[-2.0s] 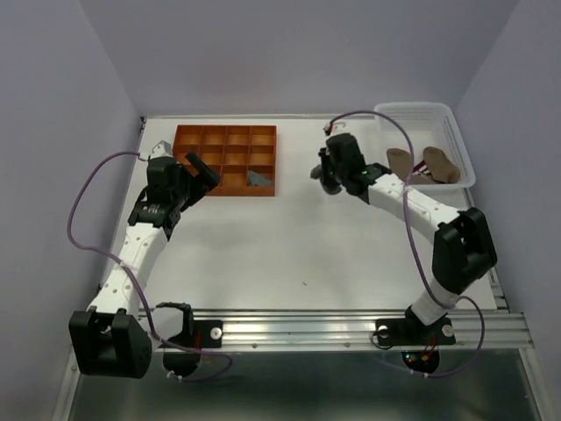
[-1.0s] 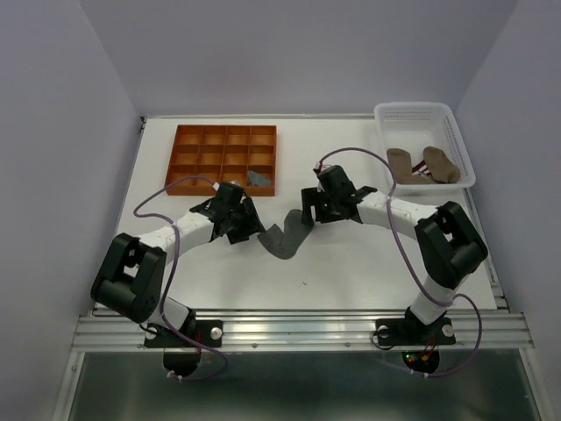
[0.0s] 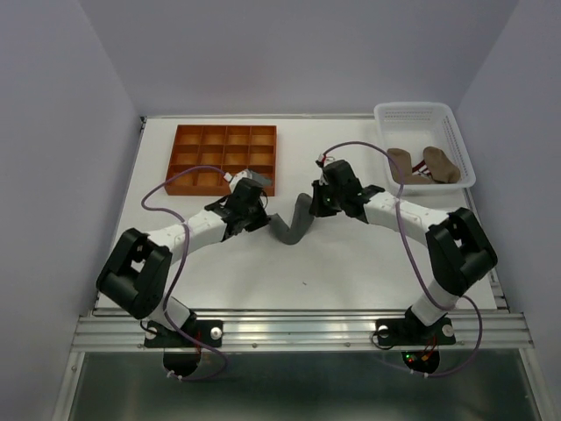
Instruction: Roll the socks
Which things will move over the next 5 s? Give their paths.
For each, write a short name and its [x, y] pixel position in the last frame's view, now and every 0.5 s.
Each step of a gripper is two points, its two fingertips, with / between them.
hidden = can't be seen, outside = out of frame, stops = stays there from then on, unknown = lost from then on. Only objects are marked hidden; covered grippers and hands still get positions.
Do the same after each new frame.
grey sock: [294, 223] [292, 232] [291, 238] [291, 238] [291, 236] [296, 230] stops
robot's left gripper: [268, 220]/[268, 220] [251, 243]/[256, 241] [245, 228]/[269, 216] [261, 234]/[285, 224] [263, 239]/[286, 228] [257, 225]/[280, 215] [211, 202]/[234, 186] [198, 213]/[219, 195] [193, 222]/[213, 203] [196, 223]/[216, 204] [199, 221]/[219, 203]
robot's right gripper: [310, 212]/[310, 211] [331, 230]/[345, 231] [308, 220]/[333, 218] [298, 232]/[322, 231] [301, 223]/[325, 220] [308, 215]/[331, 209] [329, 185]/[357, 181] [282, 220]/[306, 206] [261, 250]/[274, 235] [265, 245]/[270, 239] [267, 245]/[268, 244]

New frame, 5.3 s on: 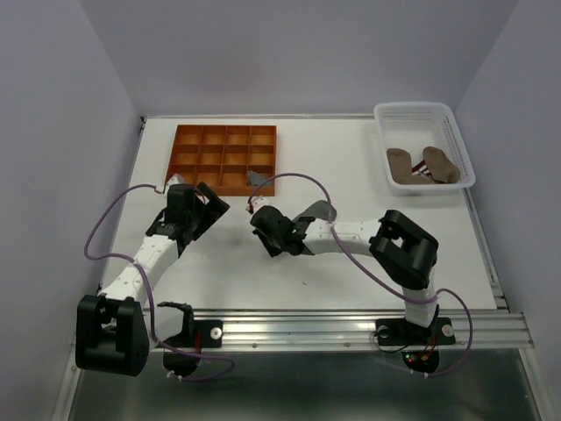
robot's left gripper: [208, 223]/[227, 206] [234, 236]/[253, 221] [251, 236]/[269, 224] [267, 228]/[271, 225] [267, 229]/[267, 229] [265, 234]/[271, 231] [258, 233]/[272, 226] [266, 236]/[274, 231] [269, 234]/[275, 232] [275, 231]/[275, 231] [274, 232]/[274, 232]
robot's right gripper: [271, 243]/[271, 243] [273, 244]/[273, 244] [273, 238]/[273, 238] [271, 238]/[271, 238] [276, 239]/[276, 239] [284, 238]/[284, 238] [286, 239]/[286, 239] [284, 238]/[284, 238] [285, 239]/[285, 239] [290, 229]/[293, 228] [283, 243]/[286, 241]

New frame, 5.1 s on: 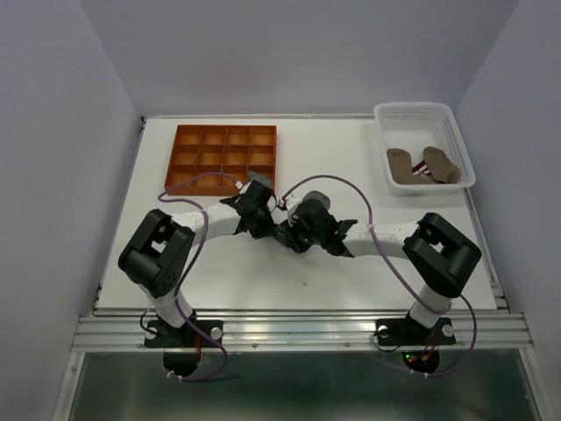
grey sock: [302, 220] [302, 220] [302, 220] [302, 220] [302, 220] [302, 220] [301, 221] [298, 226] [297, 230] stops

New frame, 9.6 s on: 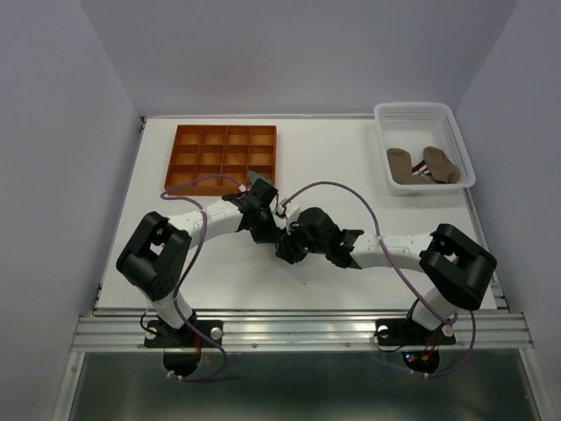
robot's left gripper: [277, 240]/[277, 240] [278, 242]/[278, 242] [278, 243]/[278, 243] [269, 236]/[278, 232] [260, 216]/[270, 211] [257, 213]/[266, 207] [262, 215]/[272, 211] [277, 228]/[287, 225] [286, 231]/[286, 231] stops
robot's right gripper: [276, 253]/[281, 247] [276, 250]/[282, 243] [277, 254]/[284, 247] [281, 245]/[281, 245] [287, 228]/[287, 228] [284, 234]/[284, 234] [290, 238]/[290, 238] [292, 238]/[292, 238] [291, 239]/[291, 239] [296, 239]/[302, 238] [282, 233]/[290, 228]

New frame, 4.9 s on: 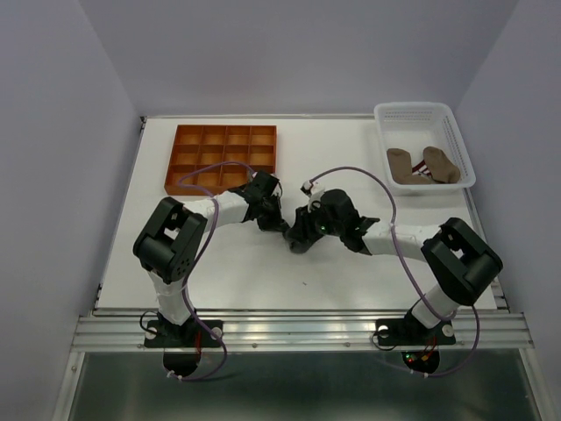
robot's right gripper: [288, 234]/[295, 230] [281, 234]/[289, 228] [283, 242]/[290, 236] [293, 240]/[295, 239] [291, 243]/[292, 243] [291, 246]/[292, 246] [289, 247]/[290, 247] [289, 248]/[290, 247] [293, 243]/[299, 240] [286, 247]/[293, 240] [289, 248]/[296, 240]

